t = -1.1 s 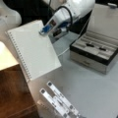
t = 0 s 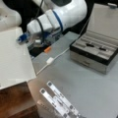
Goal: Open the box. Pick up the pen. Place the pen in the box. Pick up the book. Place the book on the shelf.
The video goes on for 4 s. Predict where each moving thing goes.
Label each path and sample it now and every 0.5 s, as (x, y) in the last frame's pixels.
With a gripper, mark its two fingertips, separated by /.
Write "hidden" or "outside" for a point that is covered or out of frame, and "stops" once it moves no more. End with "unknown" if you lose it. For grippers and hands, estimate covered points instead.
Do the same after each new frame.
white spiral notebook: (10, 58) (3, 63) (0, 66) (0, 70) (1, 76) stops
gripper: (17, 42)/(17, 42) (9, 47)/(9, 47) (5, 49)/(5, 50) (3, 52)/(4, 52) (3, 54)/(6, 55) (12, 49)/(14, 52) (31, 36)/(30, 40) (43, 33)/(44, 36) (55, 37)/(61, 36)

